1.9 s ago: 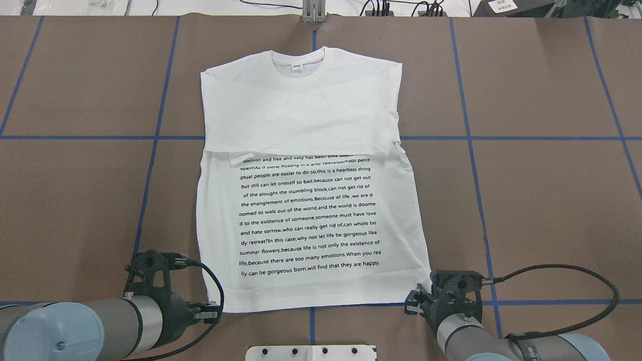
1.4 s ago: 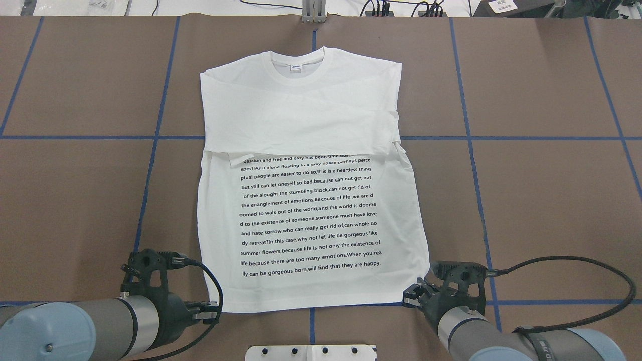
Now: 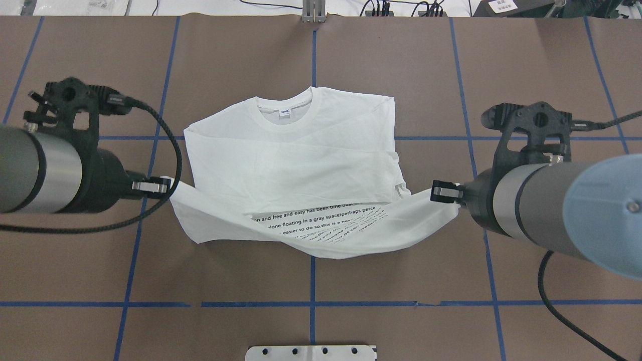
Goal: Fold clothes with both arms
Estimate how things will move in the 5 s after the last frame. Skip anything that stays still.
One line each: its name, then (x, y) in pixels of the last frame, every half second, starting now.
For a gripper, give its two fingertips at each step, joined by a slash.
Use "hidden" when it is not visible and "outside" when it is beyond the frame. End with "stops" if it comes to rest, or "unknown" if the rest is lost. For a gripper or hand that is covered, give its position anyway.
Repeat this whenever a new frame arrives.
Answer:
white printed T-shirt: (303, 178) (301, 160) (299, 158) (297, 158) (296, 158) (296, 158) (296, 158) (296, 158) (296, 158) (296, 158) (290, 157)
robot's left gripper: (162, 189)/(163, 190) (166, 111)/(167, 112) (188, 96)/(189, 96) (193, 107)/(194, 107) (194, 116)/(196, 116) (173, 123)/(199, 129) (171, 185)/(207, 190) (185, 217)/(220, 220) (197, 222)/(217, 223) (201, 222)/(212, 222) (194, 215)/(195, 215)
robot's right gripper: (453, 195)/(454, 195) (434, 123)/(436, 124) (402, 89)/(403, 89) (379, 89)/(380, 89) (383, 99)/(385, 100) (364, 94)/(395, 96) (367, 97)/(404, 99) stops

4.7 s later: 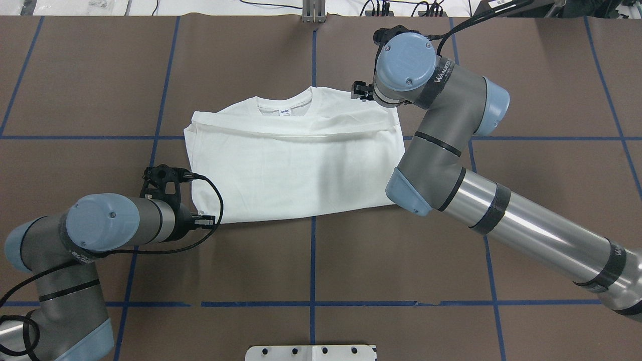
white printed T-shirt: (296, 158) (287, 156) (253, 145) (233, 131) (232, 128) (232, 126) (232, 126) (232, 126) (232, 126) (232, 126) (242, 131)
robot's left gripper: (205, 221)/(206, 221) (181, 202)/(183, 202) (131, 120)/(132, 120) (147, 56)/(148, 56) (148, 45)/(168, 53) (129, 49)/(163, 62) (125, 51)/(159, 63) stops
robot's right gripper: (365, 98)/(402, 101) (363, 99)/(400, 102) (360, 101)/(398, 105) (355, 104)/(392, 107) (332, 109)/(368, 116) (293, 105)/(322, 116) (289, 110)/(313, 119) (289, 116)/(310, 123) (289, 120)/(309, 126) (296, 122)/(298, 123) (305, 127)/(307, 127)

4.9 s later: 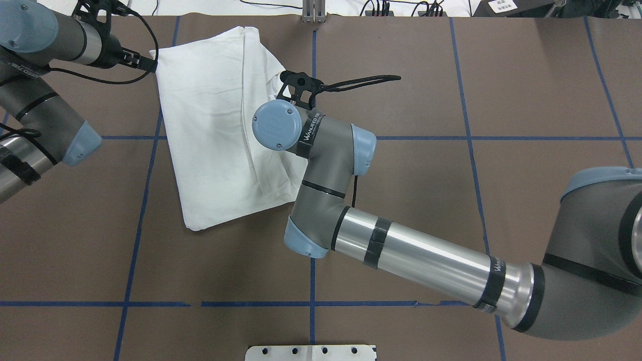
white printed T-shirt: (235, 128) (287, 150) (307, 161) (316, 165) stops
robot's right gripper: (300, 124)/(302, 125) (355, 158)/(357, 159) (379, 175)/(381, 175) (376, 178)/(390, 180) (338, 165)/(376, 168) (323, 173)/(358, 172) (327, 184)/(362, 181) (344, 185)/(379, 177) (403, 190)/(439, 178) (410, 193)/(448, 181) (349, 207)/(389, 202)

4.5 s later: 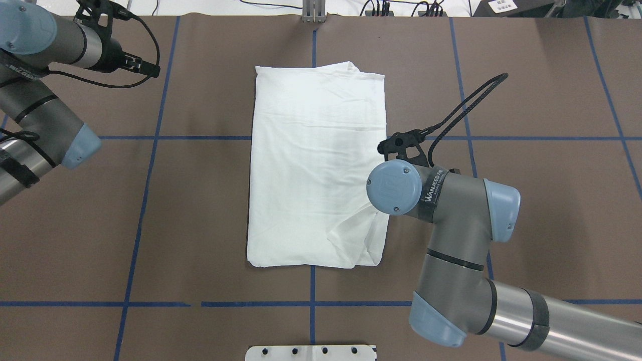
robot's left gripper: (125, 60)/(158, 72) (125, 60)/(158, 72) (124, 59)/(157, 72) (124, 59)/(157, 72) (124, 59)/(157, 72) (124, 59)/(158, 71) (125, 72)/(158, 82) (154, 126)/(190, 130) (206, 197)/(242, 193) (229, 238)/(265, 231) (233, 249)/(269, 242)
robot's right gripper: (407, 193)/(445, 181) (346, 208)/(386, 204) (321, 223)/(359, 221) (329, 236)/(366, 233) (358, 243)/(396, 238) (404, 255)/(445, 249) (381, 239)/(425, 235) (387, 232)/(430, 230) (418, 224)/(457, 234) stops

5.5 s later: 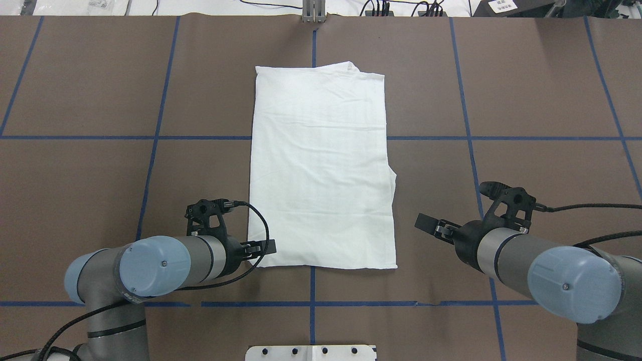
robot's left gripper: (236, 252)/(272, 247) (240, 257)/(276, 252) (242, 257)/(277, 252) (253, 256)/(278, 252) (260, 255)/(274, 252) (268, 252)/(269, 252) stops
robot's right gripper: (419, 220)/(456, 234) (418, 222)/(455, 235) (418, 223)/(455, 236) (418, 223)/(455, 236) (418, 223)/(455, 237) (406, 233)/(441, 251) (360, 243)/(392, 267) (355, 249)/(383, 274) (354, 249)/(380, 273) (353, 249)/(378, 273) (353, 247)/(374, 266)

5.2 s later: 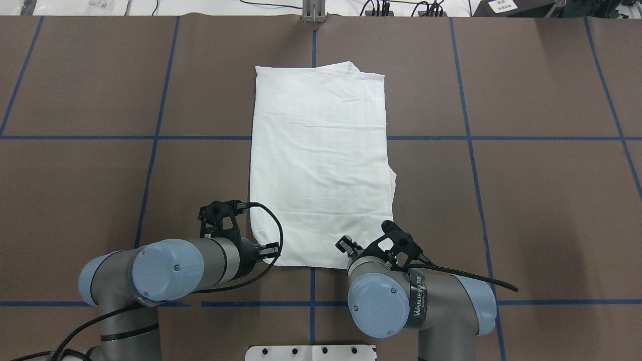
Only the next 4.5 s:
white printed T-shirt: (321, 167) (322, 169) (325, 183) (316, 215) (315, 210) (314, 203) (313, 197) (312, 193) stops
robot's left gripper: (270, 251)/(271, 250) (271, 251)/(271, 251) (270, 256)/(271, 256) (246, 275)/(247, 275) (247, 226)/(248, 226) (251, 166)/(252, 166) (256, 144)/(257, 144) (259, 140)/(261, 140) (226, 118)/(257, 122) (210, 108)/(245, 115)
robot's right gripper: (352, 246)/(370, 263) (362, 249)/(362, 250) (374, 257)/(375, 258) (388, 267)/(389, 268) (381, 229)/(382, 230) (366, 170)/(367, 171) (351, 153)/(352, 153) (347, 152)/(348, 153) (329, 141)/(349, 153) (306, 154)/(338, 171)

